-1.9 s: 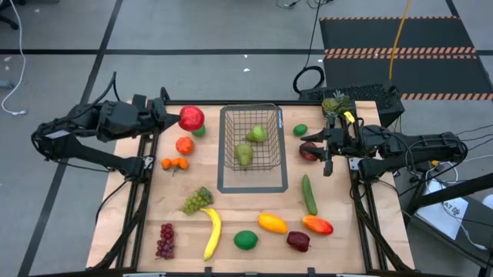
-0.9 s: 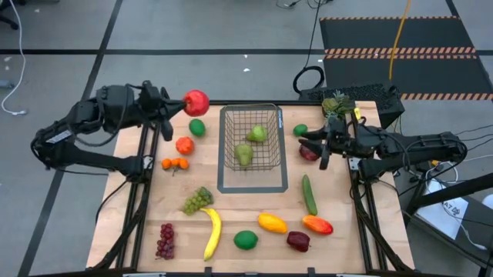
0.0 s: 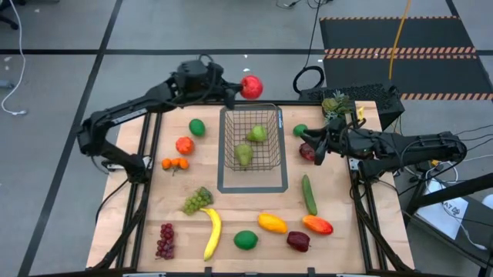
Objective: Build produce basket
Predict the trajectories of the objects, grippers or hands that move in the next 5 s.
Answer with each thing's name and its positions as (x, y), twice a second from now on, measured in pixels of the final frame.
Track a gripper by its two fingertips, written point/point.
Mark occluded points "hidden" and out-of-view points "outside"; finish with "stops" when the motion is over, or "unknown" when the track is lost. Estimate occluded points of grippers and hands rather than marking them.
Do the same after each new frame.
bright red apple: (250, 87) (240, 111) (241, 123) (243, 128) stops
robot's left gripper: (243, 87)/(243, 87) (236, 108)/(236, 108) (237, 118)/(238, 119) (230, 108)/(236, 111) (208, 96)/(213, 98) (204, 108)/(208, 110) (207, 115)/(211, 117) (209, 114)/(214, 115) stops
robot's right gripper: (301, 136)/(304, 132) (310, 133)/(313, 128) (317, 130)/(321, 124) (316, 129)/(320, 126) (296, 131)/(299, 130) (298, 134)/(302, 128) (296, 142)/(297, 135) (298, 144)/(298, 138) (302, 144)/(304, 138) (306, 139)/(312, 133) (312, 129)/(319, 126)

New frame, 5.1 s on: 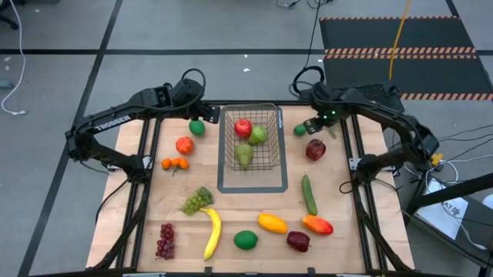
dark red apple: (316, 150) (316, 150) (316, 150) (316, 150) (316, 151) (315, 152) (315, 152) (311, 150) (304, 144) (295, 132) (289, 122)
robot's right gripper: (315, 128)/(323, 125) (320, 134)/(328, 135) (317, 137)/(325, 140) (321, 135)/(327, 140) (318, 140)/(325, 145) (319, 141)/(323, 144) (320, 142)/(322, 143) (318, 140)/(318, 141) (308, 132)/(308, 132) (297, 120)/(297, 120) (293, 109)/(293, 109)

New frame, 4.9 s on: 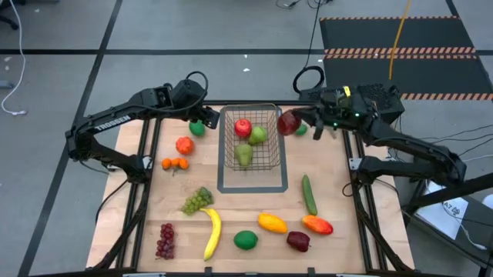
dark red apple: (289, 122) (289, 121) (289, 120) (289, 121) (290, 130) (292, 133) (295, 131) (292, 126) (290, 121) (282, 121) (267, 127)
robot's left gripper: (211, 114)/(216, 116) (212, 115)/(217, 118) (214, 125)/(218, 128) (211, 132)/(215, 135) (212, 137)/(217, 139) (213, 155)/(218, 156) (212, 157)/(217, 159) (212, 147)/(217, 151) (213, 146)/(217, 150) (200, 145)/(205, 149) (190, 137)/(195, 141)
robot's right gripper: (293, 110)/(293, 110) (296, 112)/(296, 112) (296, 114)/(296, 114) (296, 114)/(296, 114) (296, 118)/(296, 118) (298, 123)/(298, 123) (302, 113)/(302, 113) (299, 107)/(299, 107) (301, 105)/(301, 105) (289, 108)/(289, 108) (276, 115)/(276, 115)

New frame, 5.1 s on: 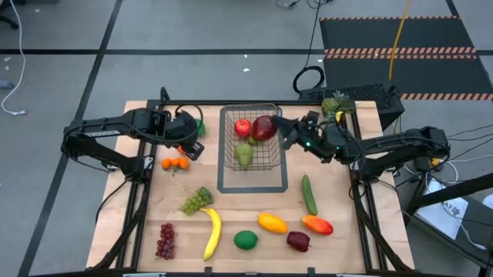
dark red apple: (264, 128) (261, 141) (262, 146) (262, 150) stops
robot's left gripper: (190, 137)/(194, 140) (190, 137)/(195, 140) (189, 134)/(194, 137) (189, 133)/(194, 136) (189, 134)/(194, 137) (186, 137)/(191, 141) (187, 137)/(191, 142) (189, 139)/(193, 144) (204, 152)/(208, 155) (231, 169)/(235, 172) (248, 197)/(252, 201)
robot's right gripper: (272, 117)/(272, 117) (260, 132)/(260, 132) (258, 137)/(258, 137) (260, 139)/(260, 139) (259, 140)/(260, 137) (265, 145)/(267, 141) (280, 184)/(281, 181) (301, 211)/(301, 207) (326, 245)/(326, 239) (329, 259)/(329, 255) (324, 251)/(324, 246)

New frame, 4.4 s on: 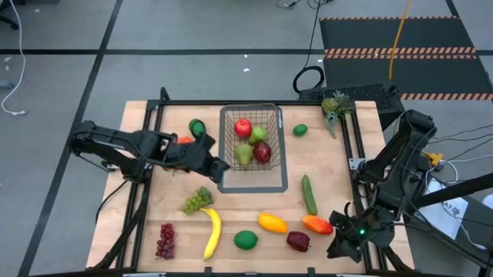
red-orange mango: (317, 225) (317, 225) (317, 225) (317, 225) (317, 225) (314, 224) (307, 221) stops
robot's left gripper: (227, 164)/(231, 167) (247, 193)/(250, 197) (253, 203)/(256, 207) (253, 202)/(256, 206) (252, 204)/(255, 208) (252, 204)/(255, 208) stops
robot's right gripper: (329, 258)/(329, 254) (325, 252)/(324, 248) (324, 256)/(324, 247) (323, 259)/(323, 249) (318, 256)/(318, 245) (312, 250)/(312, 239) (307, 253)/(308, 246) (307, 253)/(307, 248) (306, 255)/(307, 249) stops

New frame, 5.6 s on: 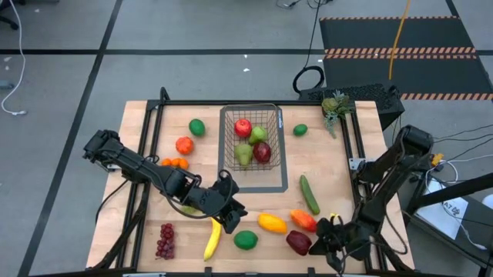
dark red bell pepper: (299, 242) (297, 229) (295, 204) (298, 166) (300, 122) (301, 123) (295, 127) (289, 131) (290, 141) (293, 146) (291, 141)
robot's left gripper: (244, 208)/(247, 214) (245, 206)/(247, 212) (246, 201)/(249, 206) (246, 201)/(249, 206) (259, 198)/(261, 203) (265, 189)/(266, 195) (264, 168)/(266, 172) (261, 148)/(263, 151) (262, 140)/(263, 142) (260, 143)/(261, 146) (250, 125)/(254, 135)
robot's right gripper: (310, 253)/(310, 253) (306, 243)/(306, 243) (305, 220)/(305, 220) (302, 178)/(302, 178) (298, 141)/(298, 141) (298, 138)/(298, 138) (298, 138)/(298, 138) (297, 112)/(297, 112) (300, 120)/(300, 120) (301, 124)/(301, 124) (300, 120)/(300, 120)

